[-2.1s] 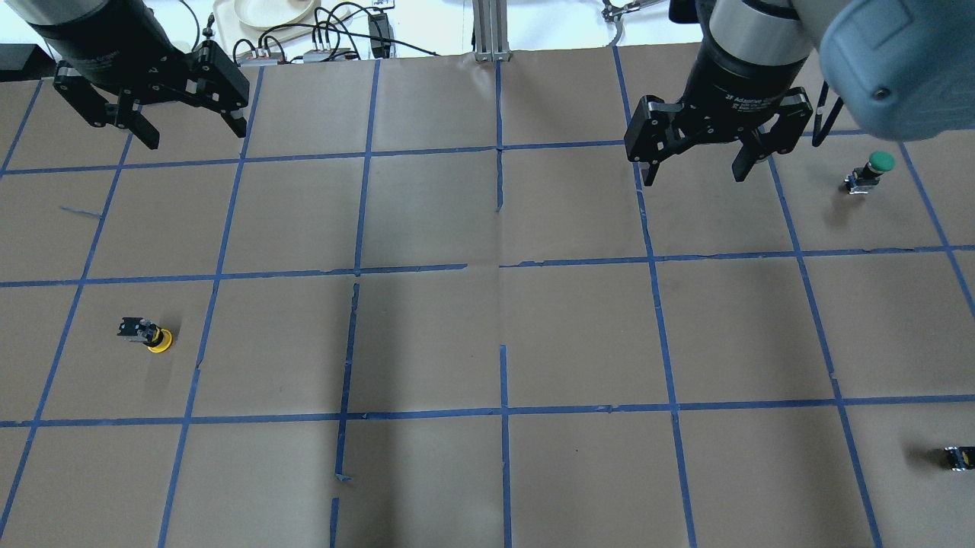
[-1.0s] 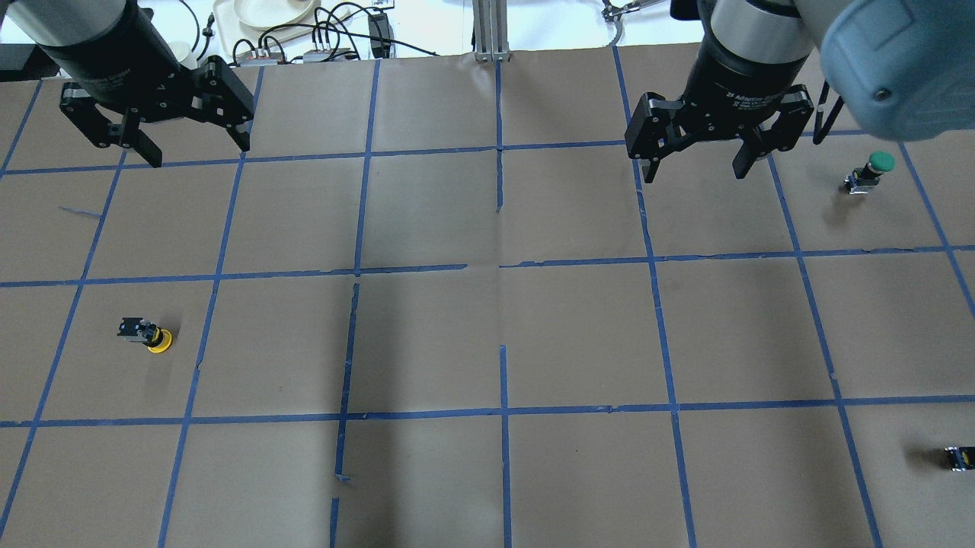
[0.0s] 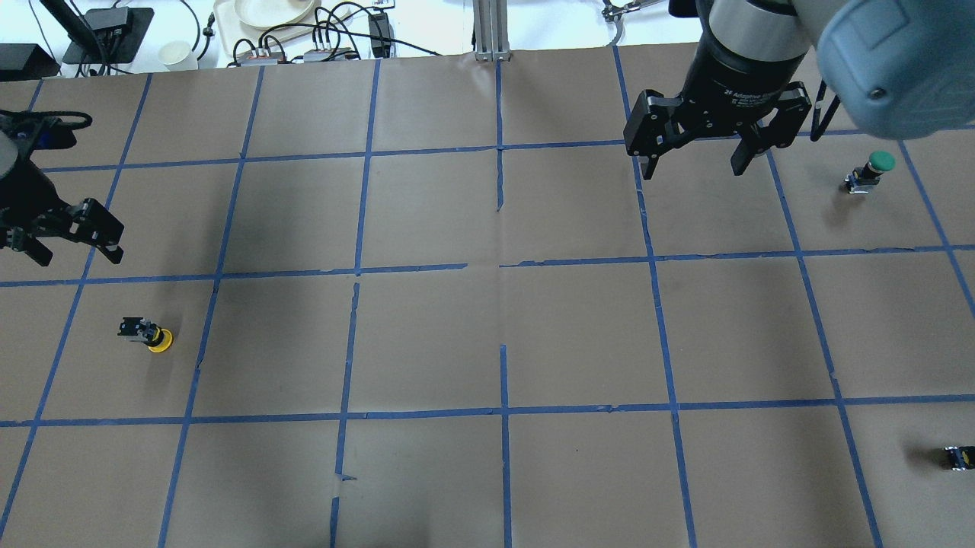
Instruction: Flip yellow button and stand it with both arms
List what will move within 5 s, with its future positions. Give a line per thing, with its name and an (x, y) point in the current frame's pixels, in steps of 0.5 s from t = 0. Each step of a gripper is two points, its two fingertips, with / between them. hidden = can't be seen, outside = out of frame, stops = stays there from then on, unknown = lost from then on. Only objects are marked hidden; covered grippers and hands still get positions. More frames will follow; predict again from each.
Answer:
yellow push button: (145, 333) (145, 333) (144, 332) (145, 323) (171, 295) (265, 236) (384, 159) (430, 108) (434, 106) (438, 103) (445, 102)
robot's left gripper: (51, 264)/(117, 261) (88, 325)/(143, 326) (113, 339)/(157, 339) (132, 321)/(156, 320) (147, 297)/(168, 294) (256, 253)/(271, 240) (375, 175)/(378, 148) (425, 123)/(423, 89) (429, 123)/(426, 89) (434, 120)/(430, 85) (440, 120)/(435, 83)
robot's right gripper: (648, 174)/(731, 171) (648, 174)/(730, 171) (648, 174)/(730, 171) (647, 174)/(730, 171) (647, 173)/(730, 170) (647, 173)/(729, 170) (647, 172)/(729, 170) (651, 170)/(734, 166) (710, 133)/(792, 134) (784, 102)/(849, 136) (770, 52)/(788, 125)

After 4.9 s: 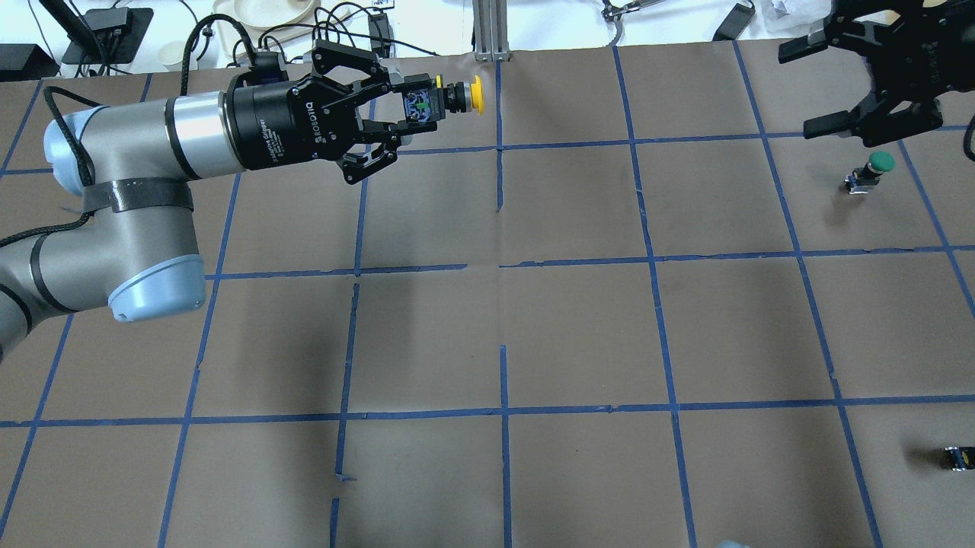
yellow push button: (442, 100) (465, 108) (471, 107) stops
robot's left gripper: (438, 120)/(433, 83) (462, 127)/(459, 89) (466, 126)/(463, 88) (466, 126)/(463, 88) (466, 126)/(462, 88) (465, 126)/(462, 88) (465, 125)/(462, 87) (465, 125)/(462, 86) (465, 124)/(462, 86) (465, 124)/(462, 85) (461, 132)/(455, 70)
robot's right gripper: (778, 59)/(802, 129) (700, 35)/(701, 116) (624, 76)/(630, 152) (568, 86)/(577, 160) (559, 65)/(566, 141) (520, 69)/(533, 145) (515, 69)/(528, 141) (494, 68)/(510, 139) (487, 75)/(502, 135) (485, 83)/(493, 116) (485, 81)/(493, 115)

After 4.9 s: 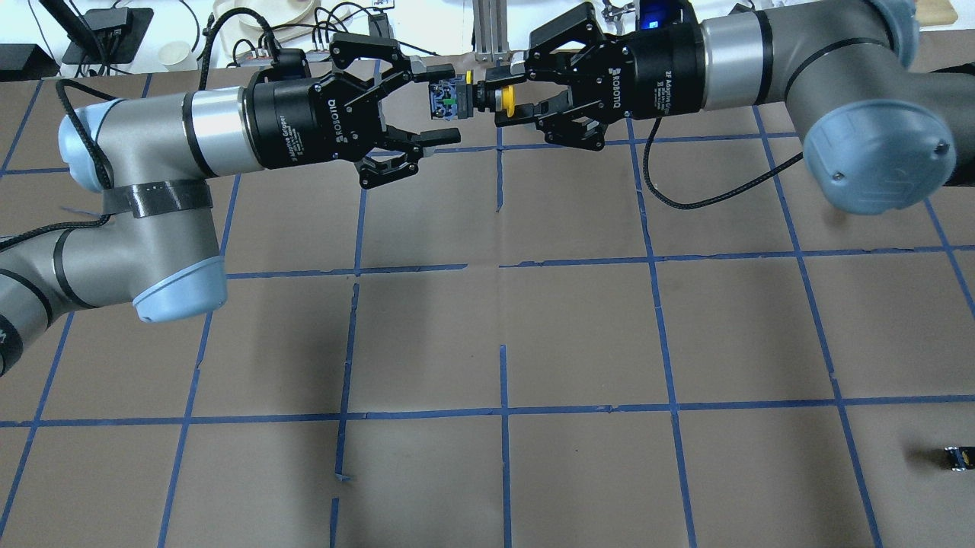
yellow push button: (471, 99) (476, 109) (526, 159) (647, 208) (789, 227) (890, 255) (913, 288) (916, 294) (916, 300) stops
robot's left gripper: (462, 129)/(457, 74) (451, 143)/(441, 55) (433, 136)/(423, 51) (373, 119)/(363, 47) (317, 113)/(320, 50) (267, 134)/(289, 78) (211, 163)/(264, 125) (158, 159)/(233, 140) (162, 177)/(238, 172) (162, 169)/(237, 165) (198, 161)/(274, 159)
robot's right gripper: (485, 80)/(493, 114) (489, 90)/(499, 122) (532, 146)/(553, 167) (639, 195)/(667, 202) (782, 211)/(816, 211) (887, 246)/(920, 244) (917, 287)/(946, 279) (925, 293)/(953, 284) (915, 294)/(942, 285) (903, 295)/(954, 278) (928, 253)/outside

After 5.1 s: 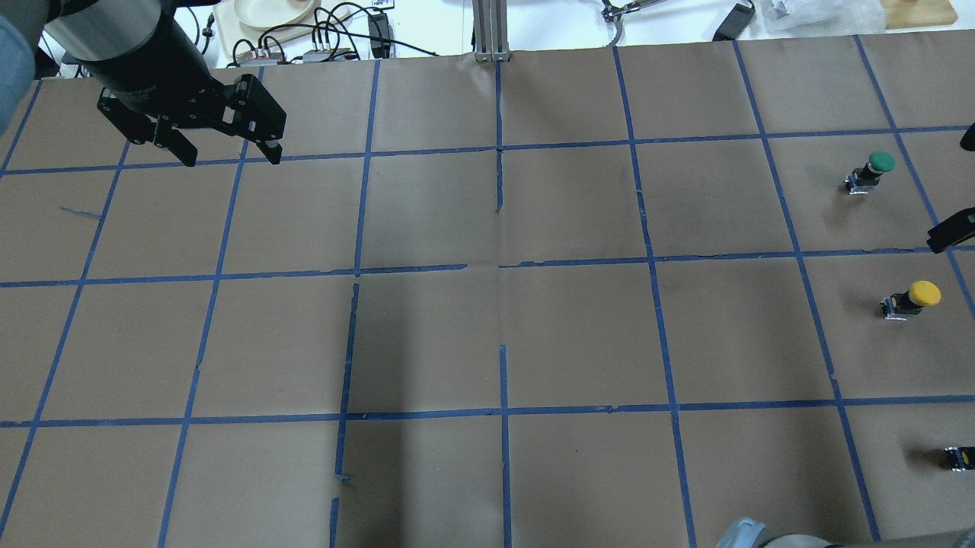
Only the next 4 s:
robot's right gripper: (937, 245)/outside outside outside (867, 135)/(960, 127) (706, 130)/(793, 131) (672, 131)/(756, 131) stops

